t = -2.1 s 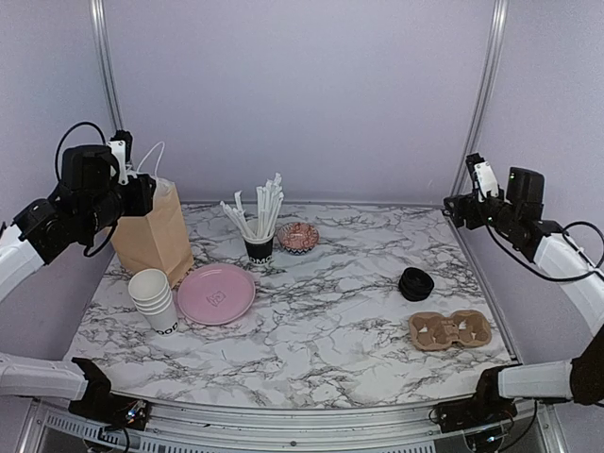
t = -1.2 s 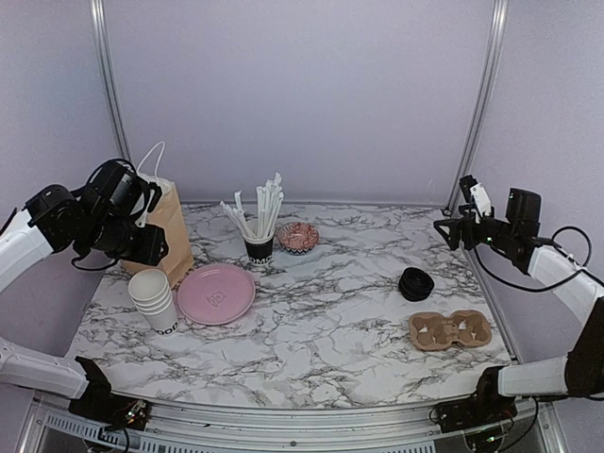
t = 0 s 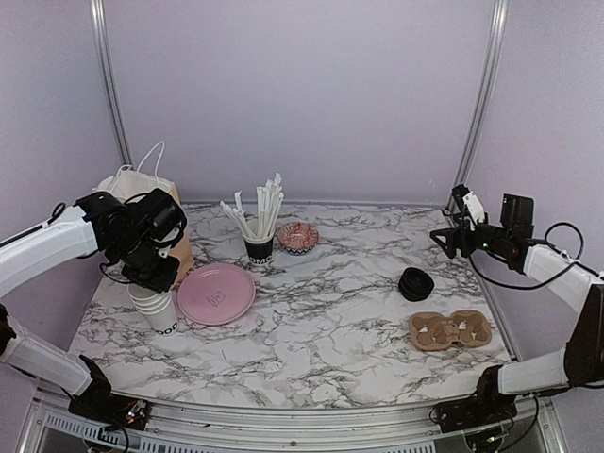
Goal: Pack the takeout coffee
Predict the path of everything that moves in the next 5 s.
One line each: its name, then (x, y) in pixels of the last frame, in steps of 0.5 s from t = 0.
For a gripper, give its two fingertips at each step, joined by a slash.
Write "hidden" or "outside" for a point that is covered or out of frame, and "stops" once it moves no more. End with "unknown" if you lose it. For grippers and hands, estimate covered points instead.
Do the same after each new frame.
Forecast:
white paper cup: (152, 296) (148, 291) (137, 281) (140, 277) (136, 257) (184, 264) (288, 321) (309, 320) stops
stack of white paper cups: (156, 307) (154, 302) (142, 292) stops
robot's left gripper: (163, 285)/(167, 287) (155, 276)/(156, 277) (146, 266)/(147, 266) (148, 263)/(148, 263) (145, 242)/(145, 242) (180, 241)/(180, 241) (299, 320)/(299, 320) (321, 321)/(326, 330) (318, 278)/(333, 303) (305, 281)/(323, 301) (305, 280)/(324, 299)
robot's right gripper: (432, 234)/(453, 218) (431, 236)/(451, 220) (429, 239)/(448, 223) (428, 242)/(446, 227) (426, 245)/(444, 229) (425, 245)/(442, 229) (424, 248)/(441, 233) (422, 252)/(439, 237) (404, 267)/(418, 244) (409, 276)/(416, 265) (408, 284)/(414, 274)

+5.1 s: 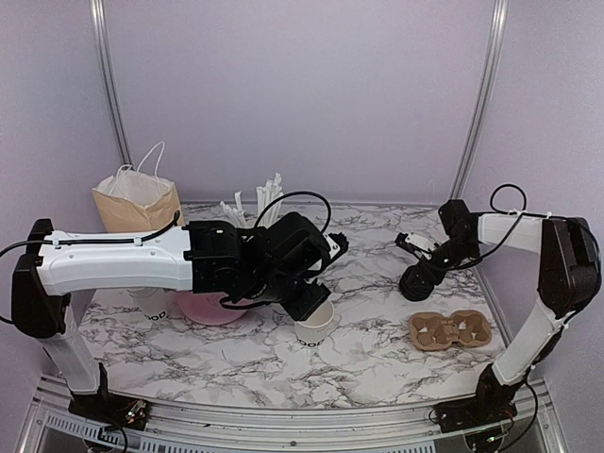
black cup lid: (416, 280) (416, 280) (415, 279) (410, 265) (392, 224) (390, 207) (396, 204) (398, 202) (396, 205) stops
robot's left gripper: (305, 280)/(323, 299) (304, 279)/(323, 298) (304, 279)/(323, 298) (301, 271)/(320, 291) (309, 218)/(348, 251) (353, 203)/(391, 240) (366, 192)/(402, 229) (375, 190)/(405, 223) (378, 198)/(404, 228) (379, 201)/(404, 231) (381, 202)/(404, 228)
robot's right gripper: (408, 285)/(414, 275) (404, 294)/(410, 284) (407, 290)/(410, 287) (409, 279)/(410, 277) (392, 218)/(391, 217) (401, 219)/(399, 218) (407, 211)/(405, 210) stops

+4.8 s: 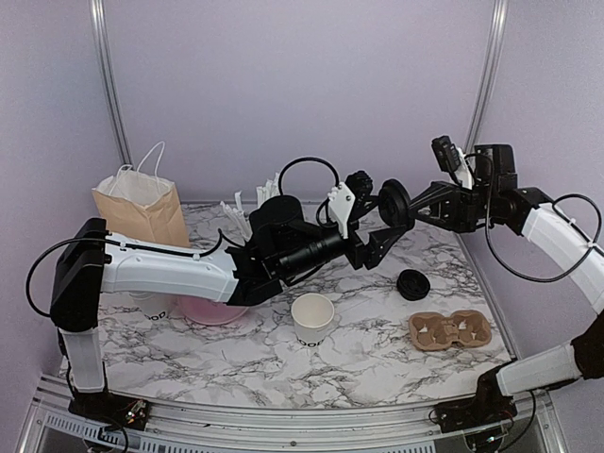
black cup lid: (396, 205) (384, 216) (343, 256) (309, 291) (312, 301) (315, 305) (316, 307) stops
robot's left gripper: (380, 201)/(404, 228) (372, 209)/(394, 234) (314, 247)/(335, 270) (289, 290)/(308, 313) (294, 295)/(313, 318) (295, 297)/(314, 320) (299, 299)/(320, 324) (293, 294)/(319, 327) (271, 283)/(300, 301) (289, 292)/(317, 296) (296, 305)/(317, 308)
robot's right gripper: (408, 212)/(406, 211) (418, 209)/(405, 202) (404, 218)/(406, 208) (386, 255)/(387, 243) (384, 263)/(385, 251) (384, 267)/(384, 254) (384, 268)/(385, 255) (384, 266)/(385, 254) (364, 284)/(366, 277) (346, 305)/(346, 304) (340, 308)/(339, 308)

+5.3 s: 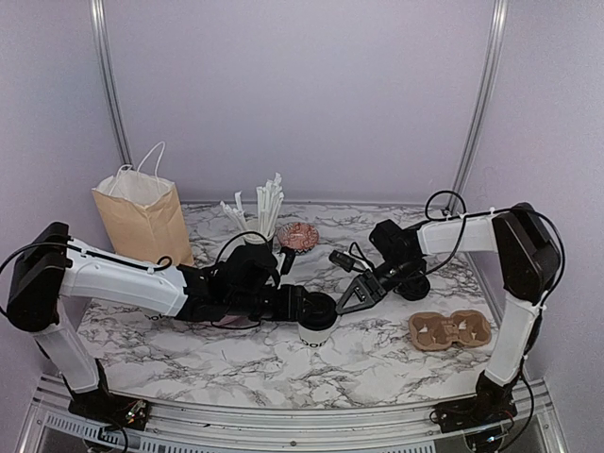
white paper cup: (316, 321) (313, 323) (310, 325) (309, 324) (305, 324) stops
black cup lid: (317, 310) (314, 312) (311, 313) (309, 313) (305, 313) stops
robot's left gripper: (298, 308)/(316, 308) (295, 309)/(316, 308) (276, 293)/(306, 295) (282, 287)/(305, 290) (282, 307)/(304, 311) (260, 290)/(280, 290) (267, 294)/(283, 293) (277, 299)/(291, 298) (280, 302)/(293, 301) (268, 294)/(282, 292) (272, 306)/(285, 305)
robot's right gripper: (337, 313)/(338, 314) (336, 305)/(337, 305) (343, 301)/(343, 298) (335, 321)/(335, 317) (328, 306)/(330, 304) (337, 310)/(339, 307) (331, 322)/(333, 316) stops

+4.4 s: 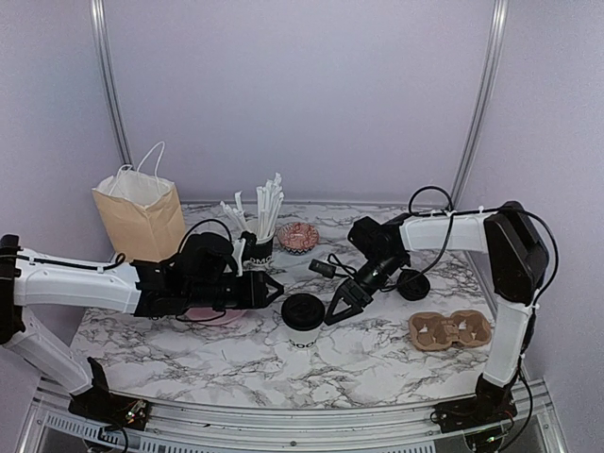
white paper cup: (303, 322) (304, 322) (304, 322) (303, 320) (296, 306) (292, 298) (292, 298) (292, 298) (292, 298) (300, 290) (318, 281)
black cup lid: (303, 311) (304, 311) (305, 311) (303, 309) (296, 295) (292, 288) (292, 288) (292, 288) (292, 288) (301, 278) (319, 268)
robot's left gripper: (267, 292)/(282, 290) (272, 305)/(285, 304) (275, 308)/(286, 307) (276, 308)/(285, 306) (278, 295)/(295, 295) (256, 253)/(282, 256) (218, 195)/(259, 211) (168, 187)/(211, 195) (169, 187)/(213, 195) (176, 192)/(219, 201) (177, 193)/(220, 203)
robot's right gripper: (327, 323)/(329, 319) (326, 321)/(329, 317) (324, 319)/(327, 316) (324, 317)/(327, 315) (329, 310)/(332, 304) (338, 280)/(342, 272) (332, 260)/(334, 230) (298, 283)/(298, 255) (294, 296)/(293, 269) (294, 296)/(294, 273) (328, 257)/(334, 239)

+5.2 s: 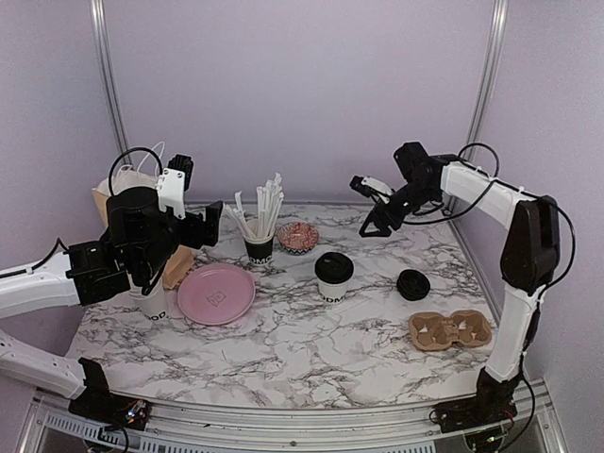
white paper cup: (333, 279) (334, 281) (334, 281) (334, 281) (334, 281) (333, 280) (368, 258) (388, 240) (390, 232) (386, 229) (382, 225)
black cup lid: (334, 268) (335, 270) (335, 270) (335, 270) (335, 270) (335, 269) (374, 242) (396, 225) (396, 219) (391, 216) (383, 212)
robot's left gripper: (178, 195)/(221, 205) (180, 197)/(223, 208) (181, 196)/(224, 208) (181, 197)/(224, 208) (184, 197)/(226, 210) (185, 197)/(227, 210) (186, 198)/(228, 211) (186, 199)/(228, 212) (187, 200)/(229, 214) (192, 205)/(233, 220) (195, 210)/(235, 225)
robot's right gripper: (361, 235)/(370, 222) (374, 242)/(385, 227) (341, 265)/(347, 238) (332, 273)/(336, 247) (330, 278)/(334, 253) (331, 278)/(335, 255) (365, 246)/(374, 229) (390, 233)/(404, 222) (392, 229)/(415, 225) (384, 230)/(406, 237) (375, 217)/(394, 229)

